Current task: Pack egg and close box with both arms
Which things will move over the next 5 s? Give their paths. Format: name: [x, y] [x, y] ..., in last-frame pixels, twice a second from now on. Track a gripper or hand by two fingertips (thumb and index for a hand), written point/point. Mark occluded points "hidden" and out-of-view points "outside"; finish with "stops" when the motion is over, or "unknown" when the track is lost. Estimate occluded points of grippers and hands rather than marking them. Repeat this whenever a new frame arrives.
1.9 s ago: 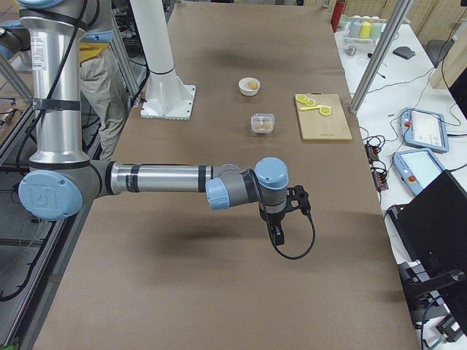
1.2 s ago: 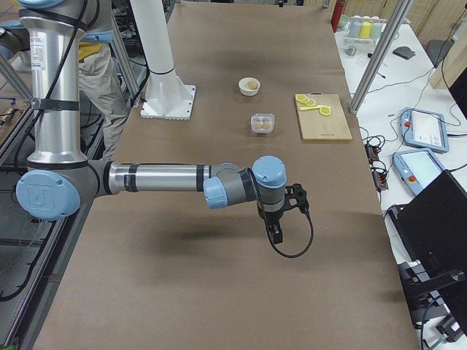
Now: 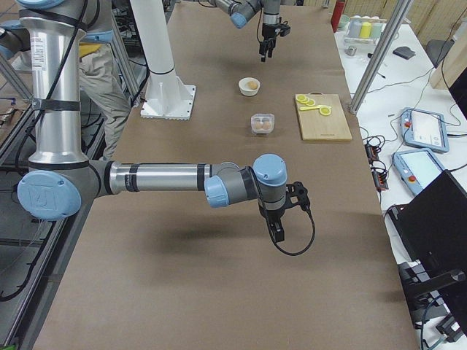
robot's left gripper: [269, 60]/[263, 64] [261, 72]/[255, 77] [259, 80]/[254, 84] [259, 82]/[254, 86] [258, 81]/[252, 85] [255, 80]/[250, 84] [250, 83]/[245, 87] stops

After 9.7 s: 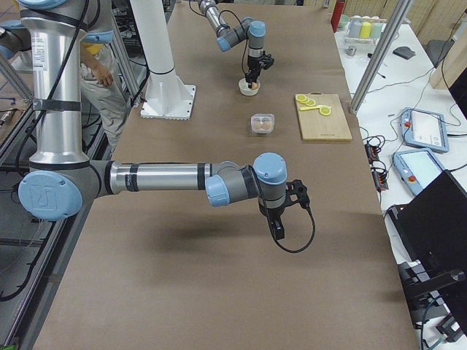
brown egg: [253, 85] [256, 84] [259, 82] [262, 88] [266, 97] [267, 103] [265, 108] [264, 110] [263, 112] [259, 119] [258, 121]
human hand: [112, 79]/[109, 85] [115, 76]/[112, 81] [118, 73]/[115, 78] [118, 69]/[115, 74] [117, 66]/[114, 71] outside outside outside outside outside outside
robot's left gripper: [254, 87]/[250, 90] [251, 79]/[247, 82] [257, 81]/[253, 84] [266, 91]/[262, 94] [268, 99]/[264, 102] [267, 105]/[262, 108] [266, 109]/[261, 113] [265, 113]/[260, 116] [264, 114]/[258, 118] [267, 111]/[256, 117] [272, 101]/[262, 108]

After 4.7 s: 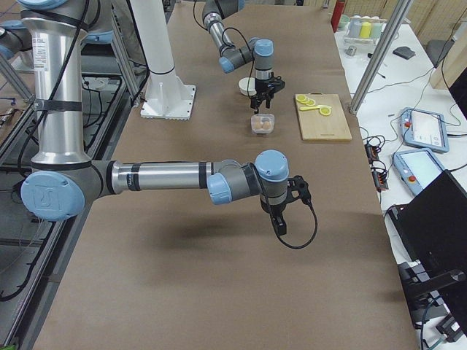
robot's left gripper: [267, 110]/[257, 117] [275, 91]/[266, 98] [276, 54]/[268, 61] [270, 26]/[263, 33] [271, 9]/[266, 17] [270, 4]/[266, 11] [268, 5]/[264, 12] [267, 2]/[263, 9] outside/[265, 3] stops
robot's right gripper: [271, 209]/[279, 232] [272, 207]/[281, 230] [274, 200]/[283, 221] [276, 192]/[280, 200] [275, 178]/[275, 178] [267, 166]/[267, 166] [266, 148]/[266, 148] [269, 137]/[269, 137] [263, 129]/[263, 129] [261, 122]/[261, 122] [268, 109]/[268, 109]

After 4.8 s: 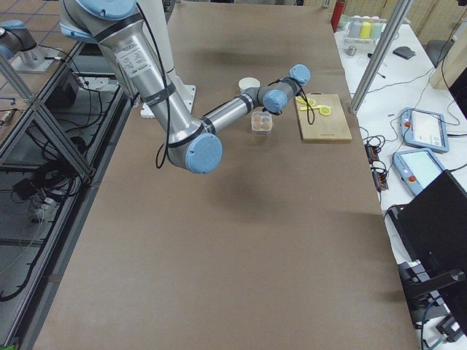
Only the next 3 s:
robot's right gripper: [264, 113]/[264, 113] [283, 110]/[286, 115] [306, 135]/[315, 152] [309, 170]/[316, 191] [303, 205]/[308, 229] [298, 214]/[303, 238] [287, 223]/[291, 247]

